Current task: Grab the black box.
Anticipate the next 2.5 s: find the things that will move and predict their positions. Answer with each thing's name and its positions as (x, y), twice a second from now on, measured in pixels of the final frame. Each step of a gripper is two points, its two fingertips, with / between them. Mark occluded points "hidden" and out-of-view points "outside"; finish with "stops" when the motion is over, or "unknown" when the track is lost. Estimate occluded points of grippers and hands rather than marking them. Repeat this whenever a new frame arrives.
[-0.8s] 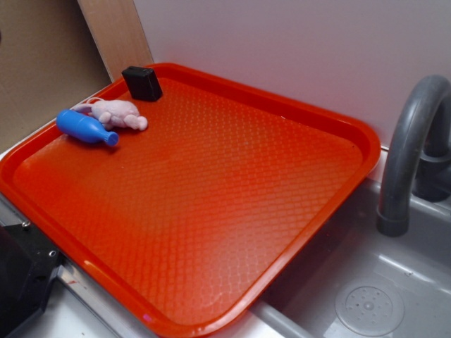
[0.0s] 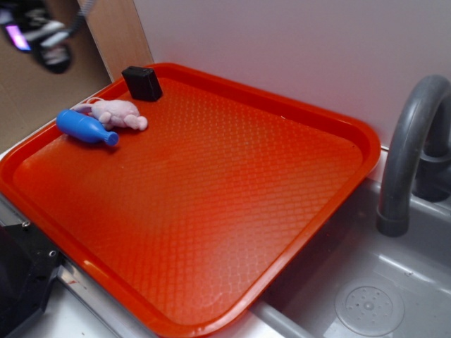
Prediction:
blue plastic bottle: (85, 128) (85, 128) (85, 128) (85, 128) (79, 132) (73, 136)
black gripper: (60, 71)/(54, 66) (112, 72)/(106, 66) (120, 77)/(122, 69) (109, 80)/(119, 68) (113, 93)/(129, 81) (123, 109)/(144, 99)

